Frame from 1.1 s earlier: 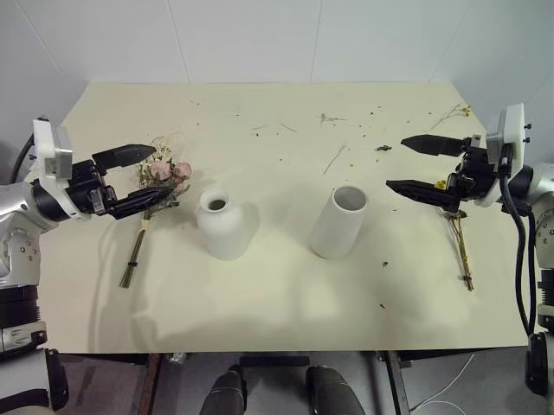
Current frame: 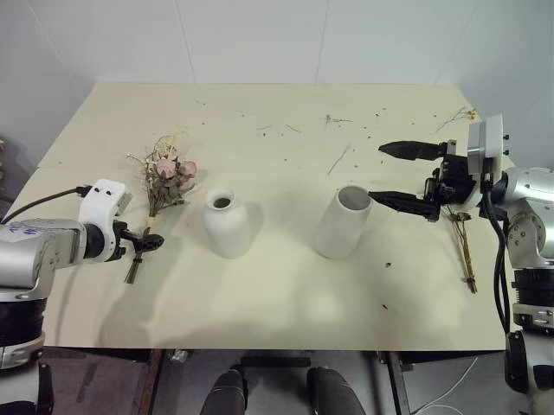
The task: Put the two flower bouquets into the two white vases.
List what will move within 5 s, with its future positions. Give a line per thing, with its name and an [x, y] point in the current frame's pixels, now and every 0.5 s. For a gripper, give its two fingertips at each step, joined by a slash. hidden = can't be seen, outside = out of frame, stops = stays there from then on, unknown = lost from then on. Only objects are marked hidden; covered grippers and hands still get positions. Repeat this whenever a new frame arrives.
pink rose bouquet: [162, 194] [164, 185] [169, 162] [113, 12] [177, 28] [190, 48] [207, 89] [213, 110] [217, 126] stops
left gripper: [164, 239]/[158, 245] [167, 237]/[162, 240] [163, 214]/[159, 217] [158, 93]/[163, 97] [213, 132]/[217, 137] [224, 157]/[229, 162] [211, 162]/[224, 179] [197, 167]/[208, 200] [186, 173]/[196, 219] [186, 182]/[199, 228] [186, 177]/[198, 226]
right gripper: [378, 149]/[368, 194] [378, 150]/[369, 202] [377, 155]/[370, 208] [381, 152]/[371, 202] [383, 144]/[369, 193] [386, 142]/[370, 190] [402, 154]/[383, 195] [435, 181]/[412, 208] [462, 209]/[438, 223] [462, 235]/[451, 242] [459, 237]/[455, 239]

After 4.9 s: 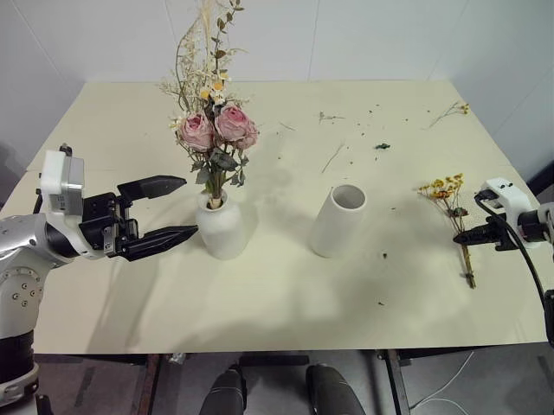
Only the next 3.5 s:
yellow flower bouquet: [454, 220] [449, 139] [454, 37] [406, 65] [389, 55] [379, 75] [361, 122] [344, 169]
left gripper: [186, 181]/[198, 228] [194, 173]/[204, 220] [203, 169]/[211, 214] [211, 165]/[221, 207] [213, 161]/[223, 204] [208, 160]/[219, 203] [201, 160]/[213, 202] [195, 159]/[207, 201]
right gripper: [456, 237]/[453, 240] [448, 156]/[445, 160] [435, 55]/[431, 60] [385, 119]/[381, 124] [377, 111]/[372, 114] [388, 112]/[381, 125] [396, 132]/[387, 156] [405, 151]/[392, 186]

